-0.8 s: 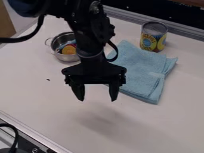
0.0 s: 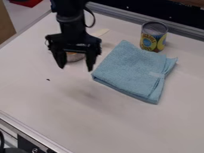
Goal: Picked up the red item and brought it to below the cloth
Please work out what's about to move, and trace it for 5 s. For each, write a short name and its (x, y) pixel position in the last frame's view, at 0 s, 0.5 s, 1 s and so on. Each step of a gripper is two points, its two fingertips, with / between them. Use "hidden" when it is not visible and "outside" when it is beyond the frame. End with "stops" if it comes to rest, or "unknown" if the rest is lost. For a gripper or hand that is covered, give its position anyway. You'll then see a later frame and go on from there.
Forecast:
red toy fruit half with yellow face: (70, 51) (70, 51) (70, 51) (70, 51) (70, 51) (68, 51) (67, 51) (68, 51) (69, 49) (67, 50) (74, 75)
black robot gripper: (62, 68)/(90, 71) (58, 51)/(83, 53) (56, 42)/(79, 43) (56, 44)/(79, 45) (56, 46)/(79, 47) (56, 49)/(78, 50) (56, 52)/(78, 52) (58, 53)/(79, 53) (59, 53)/(79, 53) (57, 54)/(78, 55) (64, 77)/(85, 82)

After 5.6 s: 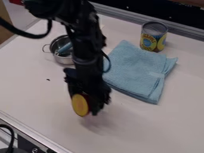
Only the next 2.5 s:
red toy fruit half with yellow face: (84, 104) (95, 113) (106, 122) (110, 126) (111, 125) (111, 123)
black robot gripper: (73, 104)/(94, 114) (85, 112)/(106, 124) (97, 119)/(118, 133) (99, 110)/(121, 122) (95, 90)/(118, 98) (91, 69)/(116, 73)

